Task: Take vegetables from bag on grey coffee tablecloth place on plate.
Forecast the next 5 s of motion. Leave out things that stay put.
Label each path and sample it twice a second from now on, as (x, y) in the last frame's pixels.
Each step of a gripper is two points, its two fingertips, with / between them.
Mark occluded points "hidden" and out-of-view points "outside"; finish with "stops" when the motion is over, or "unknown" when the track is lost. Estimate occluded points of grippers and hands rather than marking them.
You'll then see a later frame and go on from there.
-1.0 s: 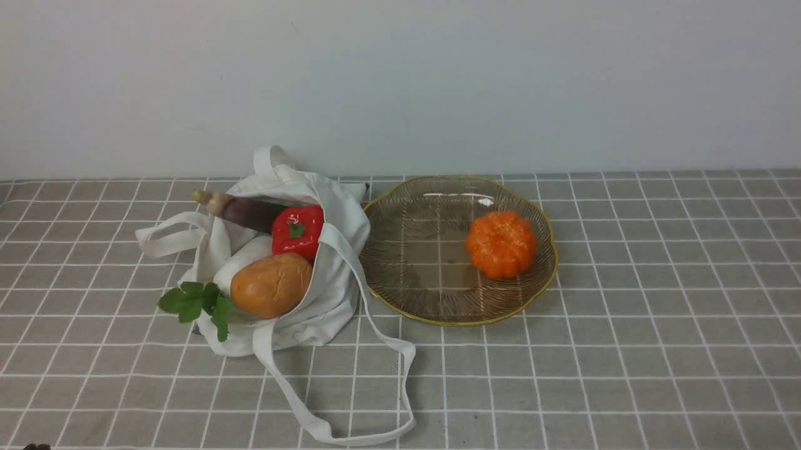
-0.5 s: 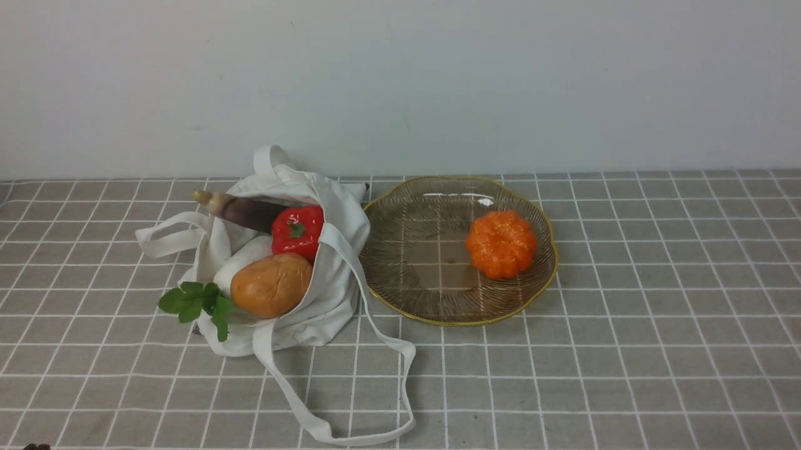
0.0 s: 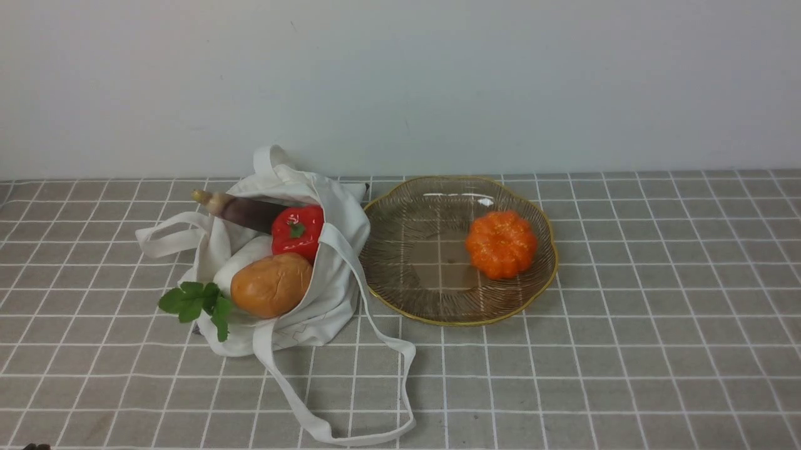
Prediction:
brown potato: (270, 285) (270, 285) (270, 285) (270, 285) (270, 285) (270, 285) (279, 269) (300, 231) (322, 192) (395, 208) (429, 259)
robot's left gripper: outside outside (85, 425)/(85, 425) (143, 403)/(143, 403) (210, 302)/(211, 302) (246, 278)/(256, 281) (244, 253)/(292, 275) (252, 279)/(289, 297) (216, 188)/(262, 208) (401, 212)/(443, 209) (416, 223)/(468, 230)

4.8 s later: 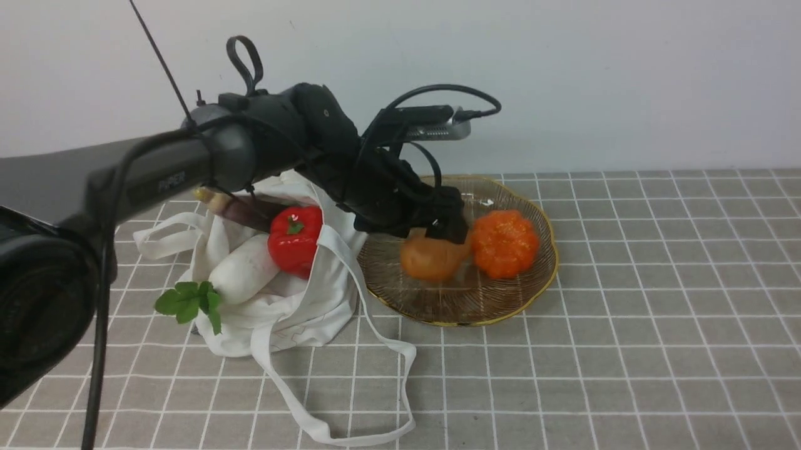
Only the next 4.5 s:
brown potato: (434, 254) (422, 267) stops
robot's left gripper: (416, 231)/(463, 235) (401, 159)/(437, 172) outside (165, 293)/(165, 293) (157, 423)/(157, 423) (142, 445)/(142, 445) outside outside outside outside

